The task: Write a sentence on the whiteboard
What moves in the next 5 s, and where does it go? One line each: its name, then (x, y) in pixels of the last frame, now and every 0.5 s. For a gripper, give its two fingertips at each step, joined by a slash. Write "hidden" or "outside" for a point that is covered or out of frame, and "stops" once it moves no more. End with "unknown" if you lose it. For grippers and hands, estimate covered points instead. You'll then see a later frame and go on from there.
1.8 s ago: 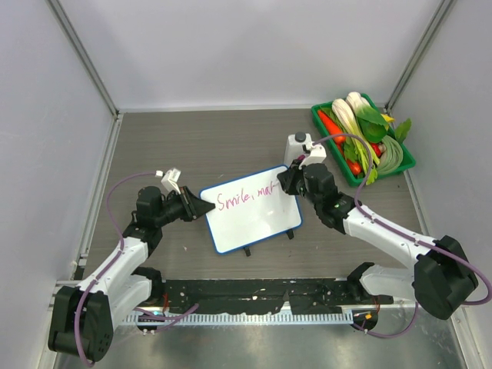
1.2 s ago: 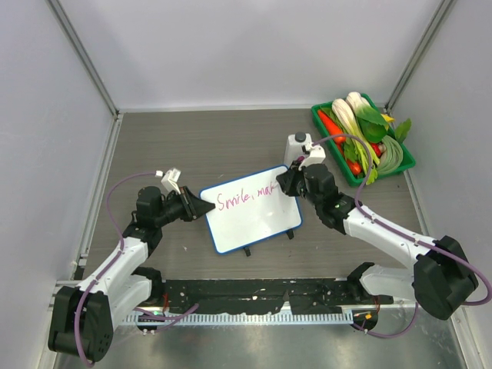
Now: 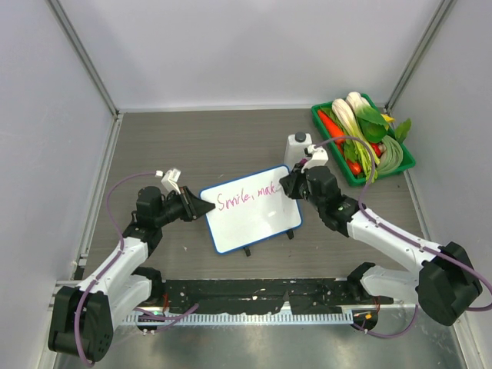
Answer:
magenta marker: (290, 174) (292, 169) (290, 170) (293, 168) (293, 166) (292, 167) (293, 171) (297, 168) (301, 166) (283, 175) (258, 187)
robot's right gripper: (282, 180)/(285, 180) (284, 175)/(286, 175) (281, 177)/(284, 177) (285, 175)/(287, 175) (285, 172)/(287, 172) (283, 174)/(285, 174) (284, 178)/(286, 178) (288, 177)/(291, 177) (290, 170)/(292, 170) (273, 180)/(275, 180) (248, 192)/(251, 191)

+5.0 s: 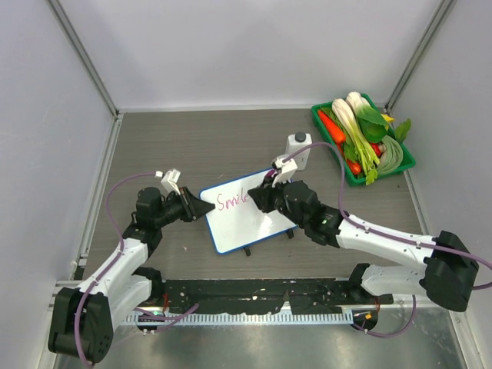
magenta marker: (259, 187) (240, 200) (238, 203) (237, 204) (237, 208) (237, 208) (235, 204) (233, 201) (238, 199) (239, 200) (240, 204)
robot's right gripper: (250, 191)/(252, 190) (231, 206)/(233, 204) (229, 208)/(231, 207) (229, 209)/(231, 208) (230, 215)/(232, 214) (229, 211)/(231, 210) (225, 203)/(227, 203) (227, 205)/(229, 204) (230, 205)/(233, 204) stops

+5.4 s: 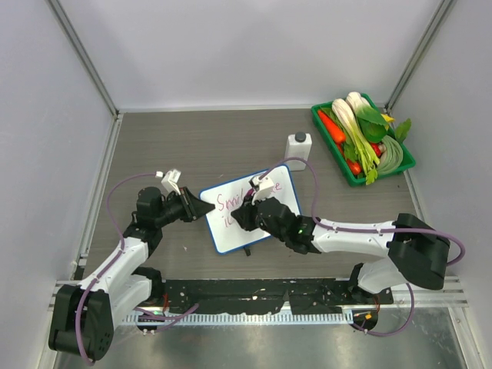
magenta marker: (241, 207) (241, 208) (241, 201) (242, 200) (243, 201) (245, 202) (244, 200) (247, 198) (251, 197) (255, 196) (255, 196)
robot's right gripper: (234, 212)/(236, 211) (235, 214)/(237, 213) (234, 206)/(236, 205) (234, 204)/(237, 203) (237, 206)/(239, 205) (238, 210)/(241, 209) (235, 204)/(238, 204) (235, 205)/(238, 204) (239, 203)/(242, 202) (245, 201)/(248, 201) (248, 200)/(250, 199)

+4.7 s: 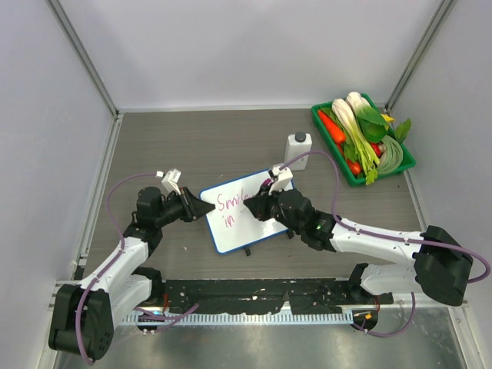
robot's right gripper: (246, 201)/(248, 200) (250, 200)/(252, 199) (250, 202)/(253, 202) (248, 204)/(250, 203) (249, 208)/(251, 207) (251, 206)/(253, 206) (255, 202)/(258, 201) (254, 201)/(257, 200) (254, 204)/(256, 203) (255, 205)/(258, 204) (257, 200)/(260, 200)

